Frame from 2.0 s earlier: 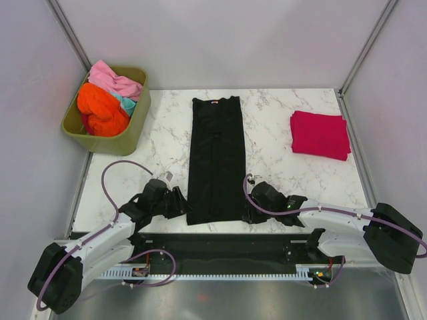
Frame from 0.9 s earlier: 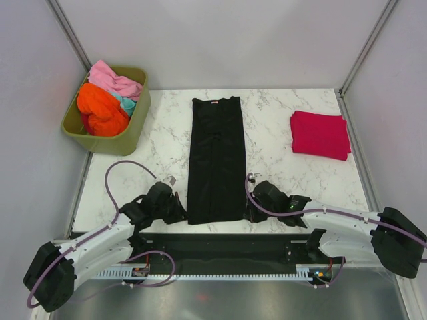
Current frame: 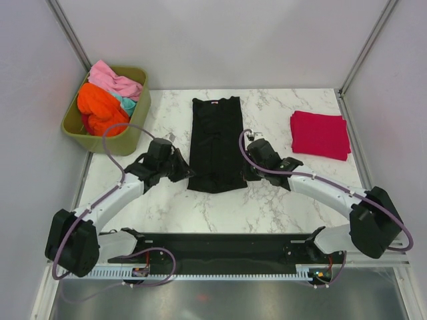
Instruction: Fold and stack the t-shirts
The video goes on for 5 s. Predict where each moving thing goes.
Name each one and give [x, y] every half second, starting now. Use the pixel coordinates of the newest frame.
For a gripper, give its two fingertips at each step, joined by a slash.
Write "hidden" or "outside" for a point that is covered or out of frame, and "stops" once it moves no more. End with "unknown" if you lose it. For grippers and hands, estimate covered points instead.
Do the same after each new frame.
black t-shirt: [217, 146] [217, 141] [218, 139] stops
robot's left gripper: [195, 173]/[195, 173] [195, 155]/[195, 155] [196, 143]/[196, 143] [194, 142]/[194, 142] [189, 136]/[199, 127] [186, 139]/[196, 131] [185, 139]/[194, 133] [187, 142]/[193, 137] [188, 140]/[192, 137] [186, 141]/[190, 139] [190, 139]/[190, 139]
robot's right gripper: [241, 174]/[241, 174] [242, 155]/[242, 155] [247, 142]/[247, 142] [242, 140]/[242, 140] [234, 132]/[246, 134] [238, 134]/[250, 137] [238, 136]/[245, 136] [239, 137]/[243, 137] stops

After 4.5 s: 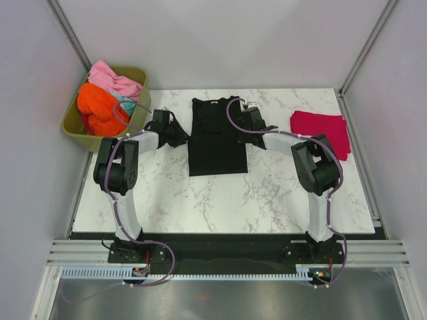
black t-shirt: [218, 137] [218, 137] [219, 137] [219, 136] [219, 136] [219, 136] [219, 136] [219, 136] [219, 137] [220, 143] [224, 156]
robot's left gripper: [186, 141]/[190, 138] [190, 139]/[190, 139] [191, 136]/[191, 136] [191, 131]/[196, 128] [183, 154]/[193, 148] [184, 175]/[193, 171] [187, 172]/[194, 168] [189, 170]/[194, 167] [193, 171]/[193, 171] [194, 179]/[194, 179] [194, 186]/[194, 186]
robot's right gripper: [241, 137]/[241, 137] [241, 138]/[241, 138] [246, 134]/[246, 134] [245, 132]/[251, 132] [245, 145]/[255, 146] [246, 169]/[254, 170] [245, 171]/[249, 171] [247, 171]/[248, 171] [247, 171]/[247, 171] [248, 169]/[248, 169] [256, 173]/[256, 173]

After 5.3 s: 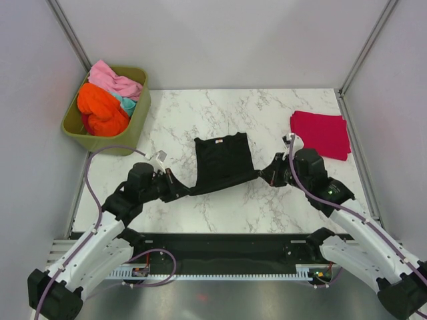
black t-shirt: [224, 163] [225, 162] [227, 160] [225, 151] stops
robot's left gripper: [191, 190]/[191, 190] [194, 183]/[194, 183] [195, 165]/[195, 165] [194, 148]/[194, 148] [187, 131]/[199, 119] [187, 154]/[197, 145] [191, 152]/[200, 144] [186, 151]/[198, 140] [190, 149]/[199, 141] [195, 143]/[203, 136] [198, 138]/[204, 133]
robot's right gripper: [259, 173]/[259, 173] [261, 165]/[261, 165] [260, 148]/[260, 148] [256, 129]/[256, 129] [239, 111]/[253, 115] [245, 137]/[255, 139] [246, 146]/[254, 149] [255, 136]/[273, 142] [246, 134]/[260, 138] [242, 129]/[251, 132] [241, 127]/[249, 129]

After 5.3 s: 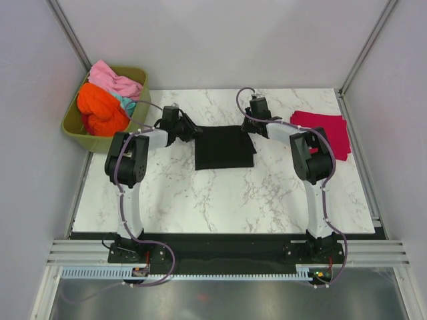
black t-shirt: [224, 147] [230, 149] [251, 157] [293, 151] [319, 142] [323, 138] [321, 134] stops
robot's left gripper: [199, 135]/[203, 132] [203, 133]/[203, 133] [233, 139]/[233, 139] [284, 137]/[284, 137] [306, 130]/[306, 130] [311, 124]/[311, 124] [306, 113]/[306, 113] [300, 113]/[304, 113] [272, 110]/[289, 109] [241, 110]/[257, 105] [198, 143]/[213, 134]
robot's right gripper: [242, 128]/[244, 128] [245, 130]/[245, 130] [273, 132]/[273, 132] [323, 128]/[323, 128] [354, 110]/[354, 110] [356, 117]/[356, 117] [358, 116]/[358, 116] [354, 112]/[355, 113] [347, 105]/[355, 117] [310, 104]/[327, 118] [252, 138]/[273, 143]

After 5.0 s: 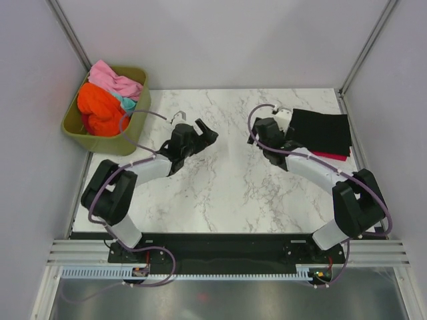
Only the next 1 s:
robot's left gripper: [201, 143]/[216, 134] [179, 167]/[194, 157] [171, 174]/[185, 165]
robot's right gripper: [256, 135]/[277, 142] [245, 154]/[266, 157] [246, 153]/[267, 157]

